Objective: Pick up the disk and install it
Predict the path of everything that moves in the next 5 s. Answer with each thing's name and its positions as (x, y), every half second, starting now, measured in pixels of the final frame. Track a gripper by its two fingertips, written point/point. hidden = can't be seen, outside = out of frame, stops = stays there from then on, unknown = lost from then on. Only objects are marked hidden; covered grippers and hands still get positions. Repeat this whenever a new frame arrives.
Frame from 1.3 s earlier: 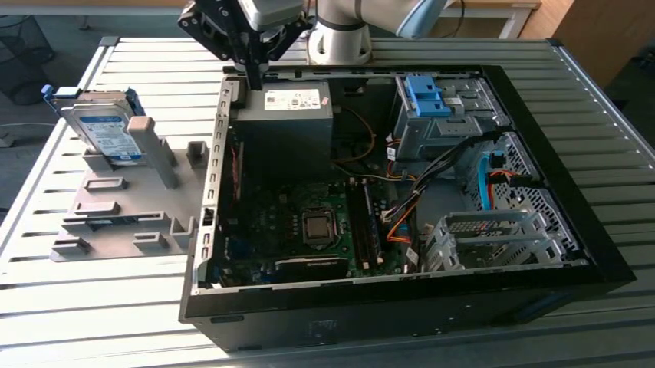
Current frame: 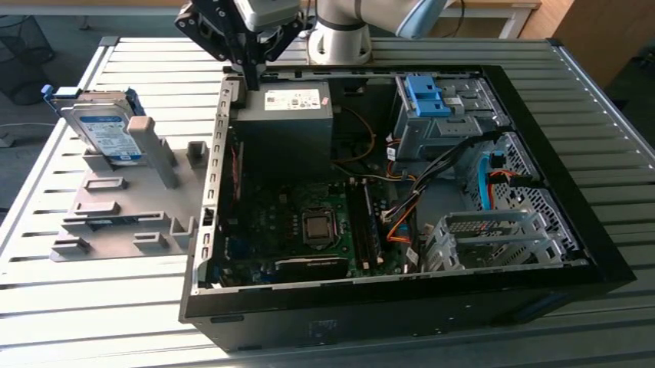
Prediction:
gripper: (263, 90)/(262, 90) (261, 90)/(261, 90) (260, 90)/(259, 90) (259, 90)/(258, 90) (258, 91)/(257, 91) (257, 91)/(257, 91) (256, 91)/(256, 91) (255, 91)/(254, 91) (253, 92)/(253, 92) (250, 92)/(250, 92) (247, 92)/(247, 92)

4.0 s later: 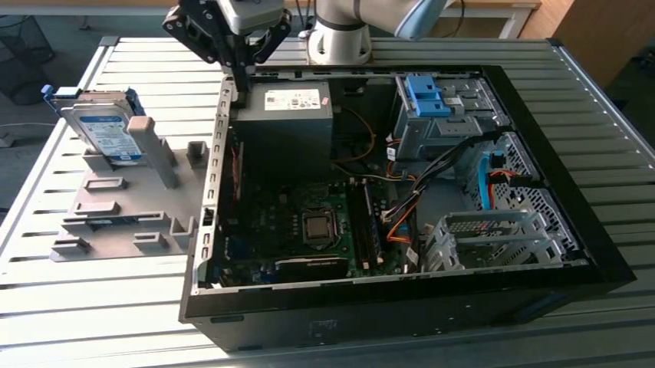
gripper: (253, 92)/(253, 92) (250, 92)/(250, 92) (247, 92)/(247, 92) (245, 93)/(245, 93) (240, 93)/(240, 93) (236, 92)/(236, 92) (236, 92)/(235, 92) (235, 92)/(234, 92) (233, 92)/(233, 92) stops

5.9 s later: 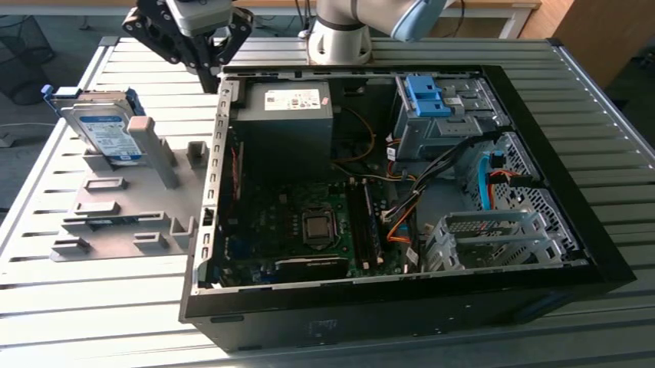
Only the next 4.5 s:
gripper: (221, 93)/(221, 93) (218, 93)/(218, 93) (216, 93)/(215, 93) (213, 93)/(213, 93) (210, 94)/(210, 94) (207, 94)/(206, 94) (203, 94)/(203, 94) stops

